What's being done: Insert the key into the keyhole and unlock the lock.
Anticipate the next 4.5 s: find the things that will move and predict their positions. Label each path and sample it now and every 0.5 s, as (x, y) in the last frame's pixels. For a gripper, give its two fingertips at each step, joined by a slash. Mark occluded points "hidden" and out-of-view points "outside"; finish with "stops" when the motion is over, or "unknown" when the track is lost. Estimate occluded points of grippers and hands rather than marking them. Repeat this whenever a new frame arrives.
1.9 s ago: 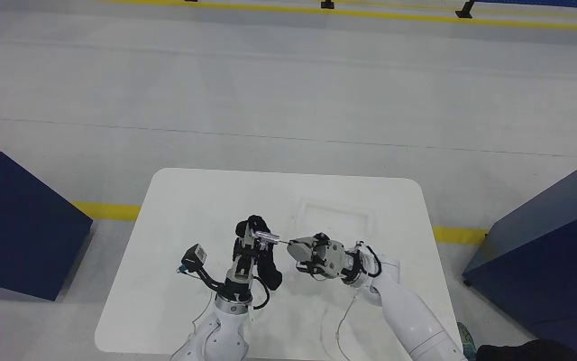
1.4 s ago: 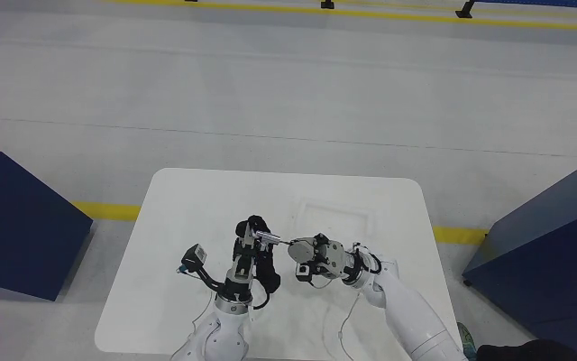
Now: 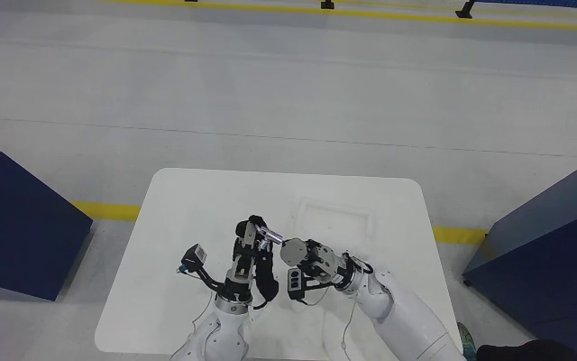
chain lock with black sleeve: (263, 254) (265, 252) (265, 252) (263, 250) (267, 256) (272, 264) (266, 264) (260, 264) stops
small metal key: (288, 245) (290, 245) (291, 245) (290, 246) (288, 249) (285, 252) (279, 250) (274, 249) stops
robot's left gripper: (252, 219)/(252, 219) (252, 219)/(253, 219) (252, 219)/(253, 219) (252, 219)/(252, 219) (252, 219)/(252, 219) (251, 217)/(251, 217) (232, 216)/(232, 216) stops
robot's right gripper: (283, 241)/(283, 242) (287, 242)/(287, 242) (287, 242)/(287, 242) (287, 238)/(286, 246) (304, 215)/(297, 268) (327, 212)/(318, 263) (350, 207)/(336, 255) (357, 206)/(342, 254) stops

